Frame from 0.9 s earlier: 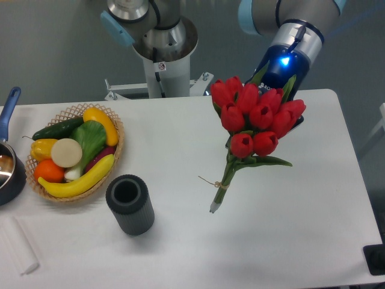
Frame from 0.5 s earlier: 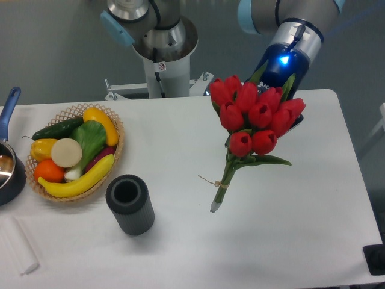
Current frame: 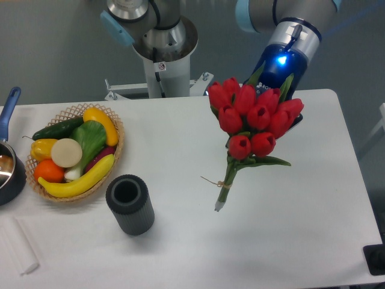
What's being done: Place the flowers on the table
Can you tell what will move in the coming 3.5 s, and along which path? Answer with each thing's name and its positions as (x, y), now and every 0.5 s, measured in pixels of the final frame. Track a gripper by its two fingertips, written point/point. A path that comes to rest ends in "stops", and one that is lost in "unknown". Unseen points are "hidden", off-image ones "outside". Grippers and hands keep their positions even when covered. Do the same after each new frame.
red tulip bouquet: (249, 131) (241, 147) (220, 160) (213, 165) (205, 172) (202, 181) stops
gripper: (243, 156)/(224, 145) (249, 168)/(229, 162) (234, 175)/(218, 169) (228, 171)/(217, 164) (221, 167)/(212, 158) (219, 173)/(210, 160) (221, 177)/(201, 153) (228, 182)/(197, 164)

